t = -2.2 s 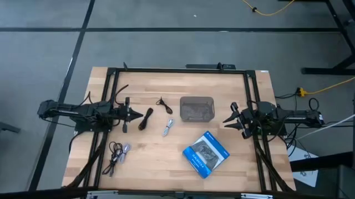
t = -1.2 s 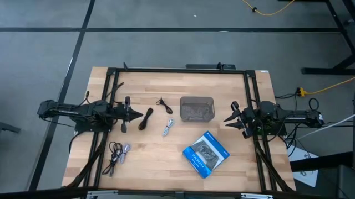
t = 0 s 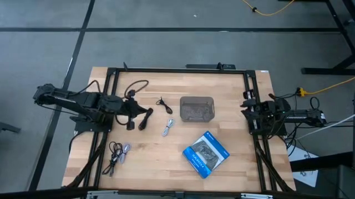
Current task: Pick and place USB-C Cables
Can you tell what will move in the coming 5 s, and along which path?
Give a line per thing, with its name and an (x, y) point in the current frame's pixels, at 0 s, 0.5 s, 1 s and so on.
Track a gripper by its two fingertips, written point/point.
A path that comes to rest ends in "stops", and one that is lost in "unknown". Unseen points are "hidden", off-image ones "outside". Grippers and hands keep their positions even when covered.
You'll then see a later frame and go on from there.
small thin black cable: (164, 106) (164, 106) (164, 106) (164, 106) (164, 106) (164, 106) (164, 107) hidden hidden hidden (203, 112)
robot's left gripper: (148, 111)/(148, 111) (140, 113)/(140, 113) (139, 107)/(139, 107) stops
robot's right gripper: (241, 110)/(241, 106) (199, 81)/(201, 78) (162, 94)/(162, 91) (160, 104)/(161, 102) (164, 106)/(165, 104) (164, 109)/(165, 107) (164, 106)/(164, 106) (175, 95)/(175, 95) (193, 99)/(193, 99) (198, 107)/(199, 105) (171, 111)/(171, 106)

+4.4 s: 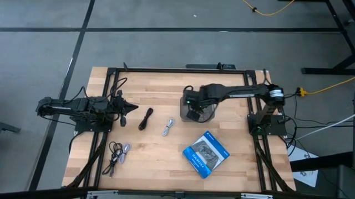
white coiled cable: (168, 127) (168, 127) (168, 127) (168, 127) (168, 127) (169, 127) (178, 119) (186, 111) (194, 106) (197, 112) (193, 116)
robot's right gripper: (194, 106)/(195, 105) (179, 107)/(181, 102) (160, 119)/(160, 114) (163, 128)/(161, 123) (165, 130)/(163, 126) (168, 131)/(165, 127) (166, 127)/(166, 127) (163, 114)/(163, 113) (189, 104)/(190, 103) (194, 106)/(196, 101) (180, 103)/(181, 97)

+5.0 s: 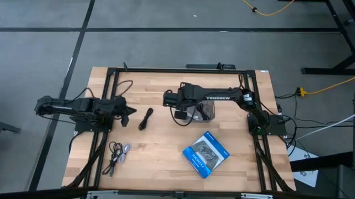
lavender coiled cable: (124, 153) (124, 153) (124, 153) hidden hidden (164, 138) stops
loosely looped dark grey cable: (113, 158) (113, 158) (113, 158) (121, 153) (138, 144) (152, 136) stops
robot's left gripper: (137, 110)/(137, 110) (127, 127)/(127, 127) (111, 154)/(111, 154) (113, 158)/(113, 158) (144, 135)/(144, 135) (126, 134)/(126, 134) (134, 117)/(134, 117) (141, 119)/(141, 119) stops
robot's right gripper: (180, 103)/(181, 97) (186, 92)/(188, 87) (193, 79)/(195, 74) (200, 70)/(203, 65) (200, 71)/(204, 66) (200, 75)/(203, 70) (176, 91)/(178, 85) (165, 107)/(165, 102) (164, 127)/(162, 122) (164, 136)/(161, 131) (167, 136)/(165, 131)

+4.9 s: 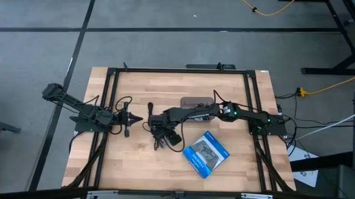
lavender coiled cable: (164, 138) (162, 138) (162, 138) hidden hidden hidden hidden (196, 111) stops
robot's left gripper: (143, 119)/(143, 119) (143, 119)/(143, 119) (143, 119)/(143, 119) (143, 119)/(143, 119) (143, 119)/(143, 119) (143, 119)/(143, 119) (143, 119)/(143, 119) (143, 119)/(143, 119) (137, 140)/(137, 140) stops
robot's right gripper: (168, 137)/(166, 133) (166, 128)/(164, 123) (163, 133)/(160, 129) (167, 133)/(165, 130) (170, 115)/(170, 115) (186, 103)/(187, 103) (197, 108)/(198, 105) (167, 105)/(168, 100) (155, 103)/(156, 98) (145, 112)/(145, 108) (157, 117)/(157, 113)

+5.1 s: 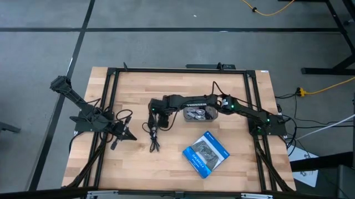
tightly bundled black cable: (151, 114) (151, 114) hidden (168, 114) (168, 113) (168, 112) hidden hidden hidden hidden hidden
robot's right gripper: (161, 115)/(162, 111) (146, 114)/(147, 110) (149, 121)/(150, 117) (163, 114)/(163, 111) (167, 111)/(168, 108) (170, 112)/(171, 109) (171, 113)/(171, 113) (170, 102)/(170, 102) (197, 101)/(198, 100) (203, 110)/(205, 107) (172, 117)/(172, 110)

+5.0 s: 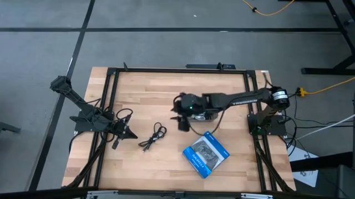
loosely looped dark grey cable: (154, 137) (154, 137) (156, 133) (159, 122) (174, 109) (194, 105) (201, 108) (200, 111) stops
robot's right gripper: (172, 117)/(172, 110) (155, 134)/(154, 127) (158, 137)/(156, 131) (162, 121)/(162, 120) (183, 108)/(183, 107) (208, 101)/(209, 100) (204, 110)/(204, 109) (203, 110)/(205, 104) (201, 132)/(199, 126) (198, 137)/(195, 131) (197, 137)/(195, 131)

